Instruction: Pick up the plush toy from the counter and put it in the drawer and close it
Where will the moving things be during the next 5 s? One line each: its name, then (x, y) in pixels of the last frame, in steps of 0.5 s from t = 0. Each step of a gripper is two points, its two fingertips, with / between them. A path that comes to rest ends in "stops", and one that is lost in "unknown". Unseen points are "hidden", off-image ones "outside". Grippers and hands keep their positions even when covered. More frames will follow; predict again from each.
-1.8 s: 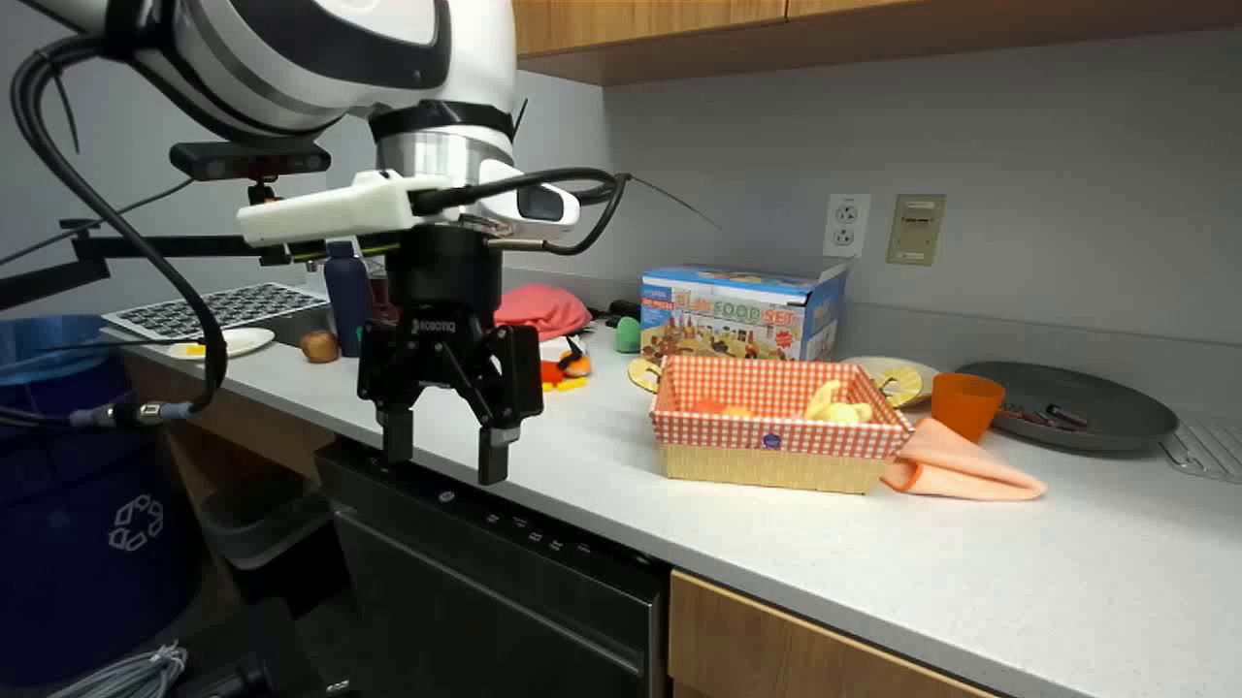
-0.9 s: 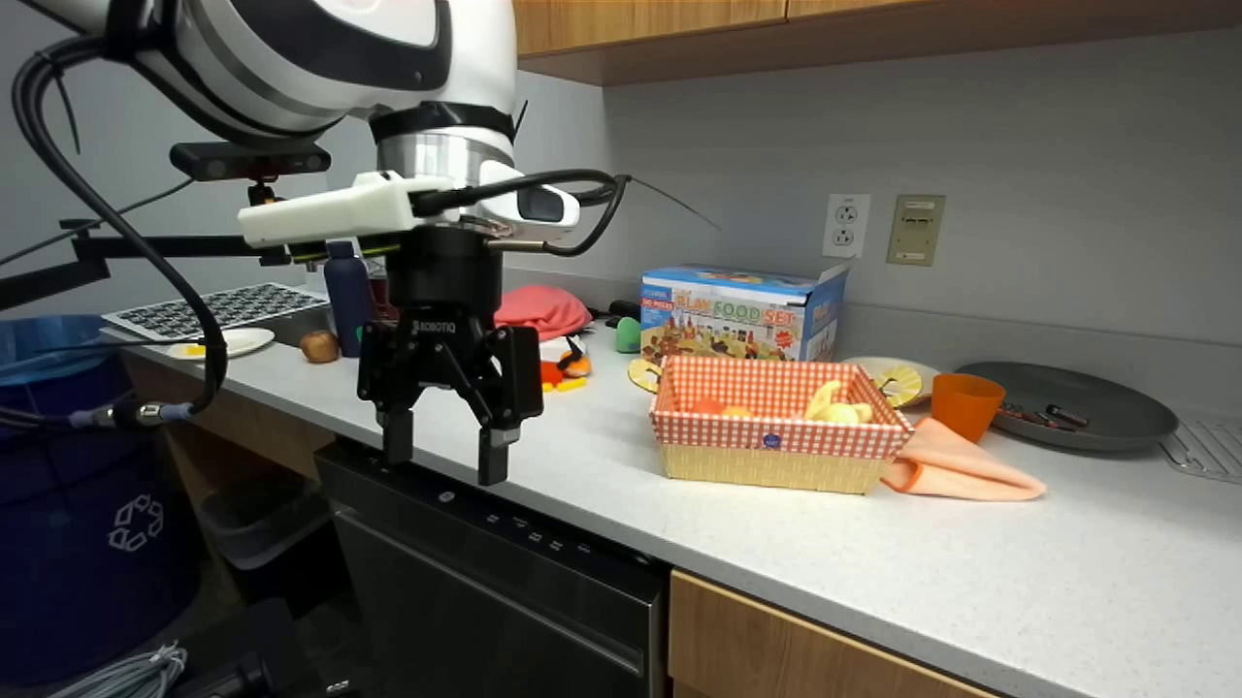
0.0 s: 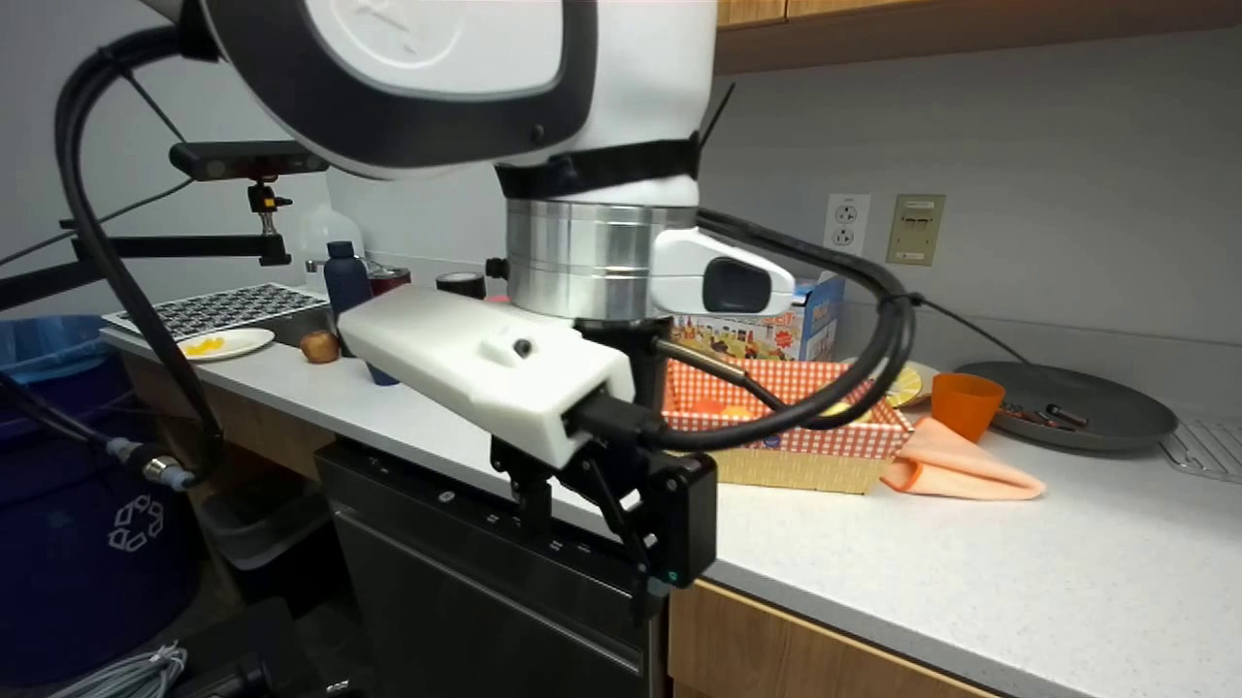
gripper: (641, 614)/(539, 542) (695, 627)/(587, 548) (784, 675)/(665, 590) outside/(816, 627) outside/(812, 641) outside/(814, 634) outside outside outside outside outside

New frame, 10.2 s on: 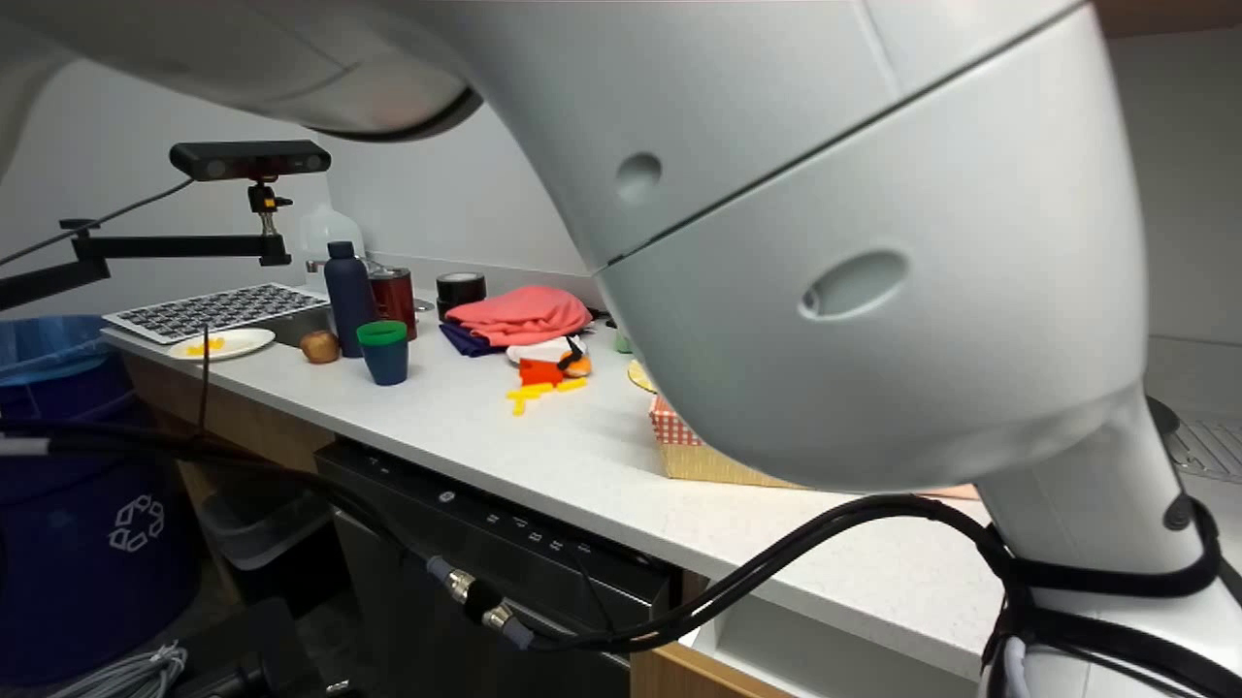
gripper: outside outside outside outside outside outside outside outside outside outside/(871, 634) outside/(849, 616)

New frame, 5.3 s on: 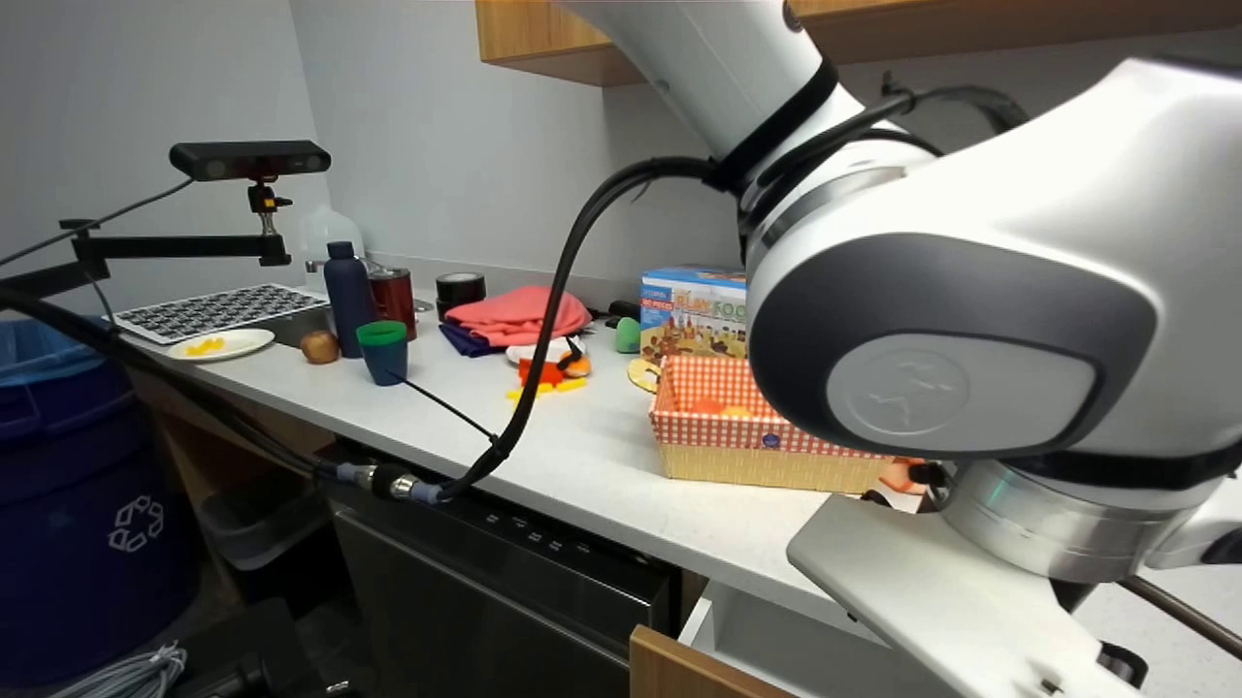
gripper: outside/(863, 621) outside/(864, 642) outside outside outside outside outside outside outside outside (921, 557)/(789, 521)

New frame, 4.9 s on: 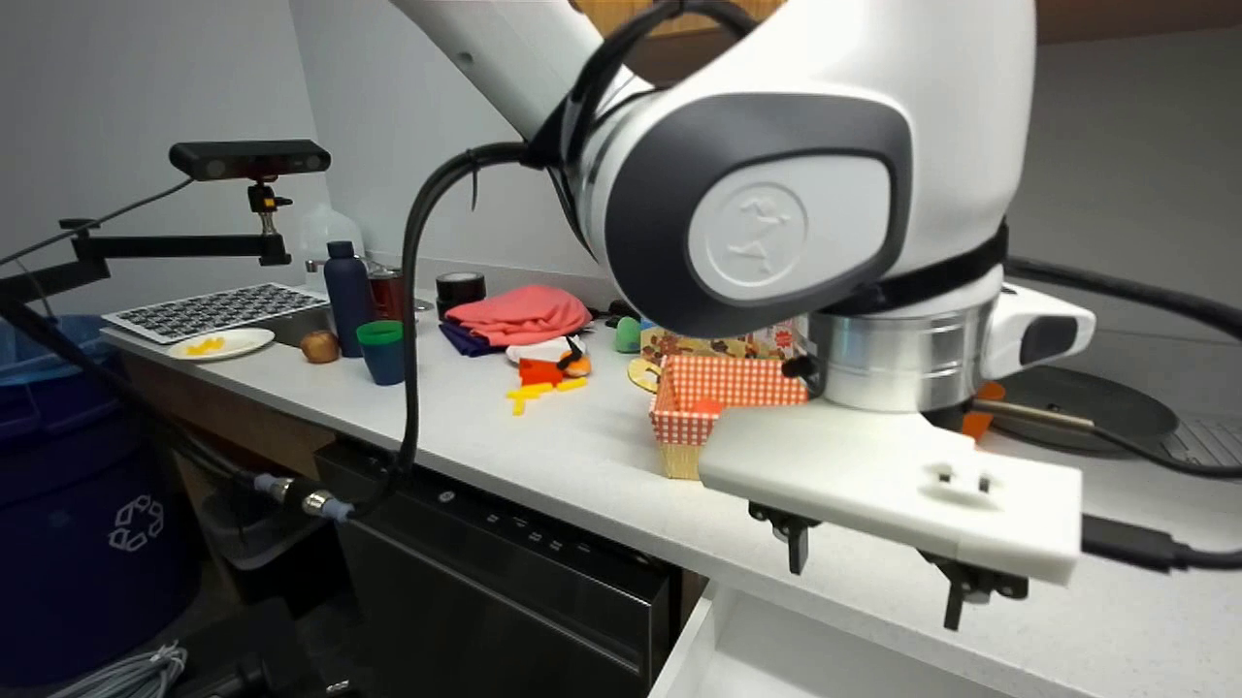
yellow plush banana: hidden hidden (836, 409) (836, 409) (836, 409) (836, 409) (836, 409) (843, 412) (858, 398) (892, 393) (906, 474)
gripper: (948, 620)/(806, 571) (845, 417)/(735, 407) (804, 370)/(705, 365) (854, 349)/(751, 350) (887, 347)/(790, 354) (865, 361)/(780, 369) (878, 400)/(796, 403) (884, 439)/(809, 435) (876, 428)/(847, 427) (916, 369)/(901, 369) (936, 477)/(918, 474)

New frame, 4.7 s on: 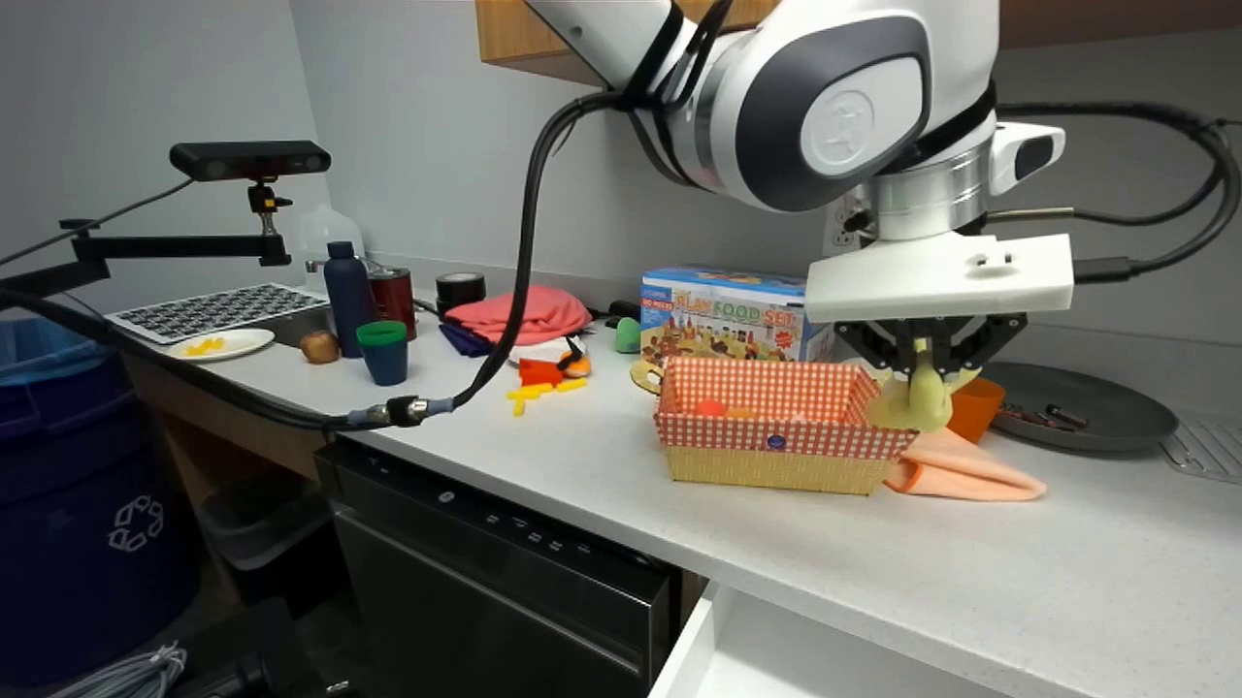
yellow plush banana: (916, 397) (898, 541) (860, 638) (847, 659) (749, 690) (734, 694) (734, 694) (734, 694) hidden hidden hidden
gripper: (938, 397)/(921, 397) (916, 548)/(897, 543) (867, 647)/(847, 640) (869, 670)/(800, 640) (928, 625)/(781, 573) (933, 616)/(783, 566) (932, 616)/(783, 566) (905, 676)/(758, 614) outside outside outside

